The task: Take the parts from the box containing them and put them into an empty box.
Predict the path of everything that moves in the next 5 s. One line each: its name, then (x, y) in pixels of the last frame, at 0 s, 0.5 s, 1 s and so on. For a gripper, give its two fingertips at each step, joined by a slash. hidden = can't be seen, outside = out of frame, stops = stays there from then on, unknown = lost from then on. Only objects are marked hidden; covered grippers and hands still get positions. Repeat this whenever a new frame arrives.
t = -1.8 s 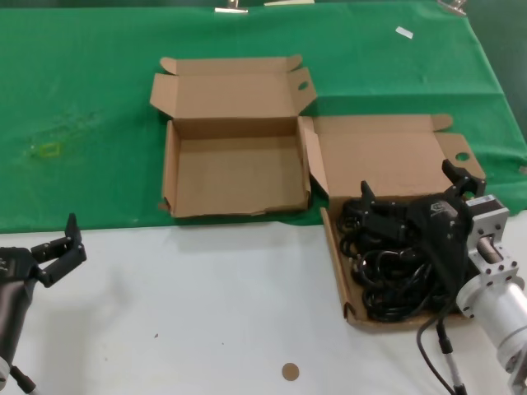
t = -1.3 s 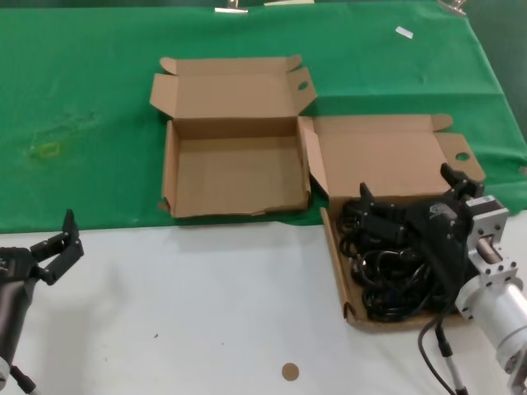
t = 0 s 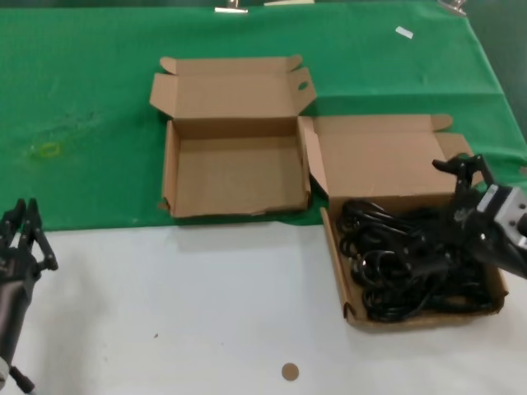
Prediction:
bundled black power cable: (416, 265) (416, 265) (416, 265) (415, 265) (414, 265) (413, 265) (402, 229) (349, 186) (280, 157) (235, 146) (230, 131)
robot's right gripper: (389, 238)/(436, 167) (452, 297)/(462, 213) (463, 286)/(466, 210) (445, 274)/(446, 225) (440, 273)/(439, 249) (440, 263)/(440, 255) (434, 228)/(434, 220) (377, 189)/(377, 181) (298, 156)/(298, 149) (254, 147)/(255, 140) (246, 133)/(246, 126)

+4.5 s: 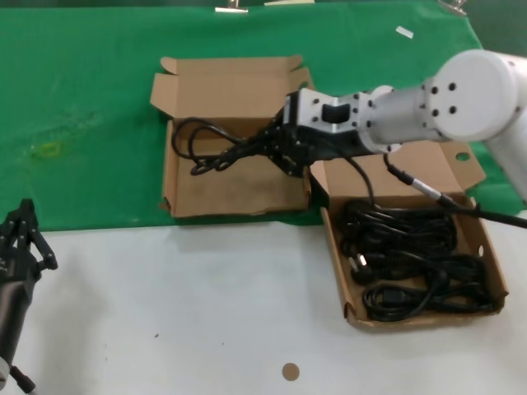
bundled black power cable: (235, 146) (230, 131) (235, 166) stops
robot's left gripper: (29, 204)/(35, 204) (29, 204)/(35, 204) (29, 204)/(35, 204) (26, 205)/(38, 204) (15, 207)/(47, 205) outside/(65, 209) outside/(72, 213) outside/(75, 214) stops
robot's right gripper: (254, 147)/(255, 140) (246, 133)/(246, 126) (245, 134)/(246, 118) (236, 150)/(244, 108) (227, 165)/(254, 105) (242, 170)/(291, 110) (280, 171)/(344, 125) (336, 179)/(410, 150) (369, 186)/(447, 166) stops

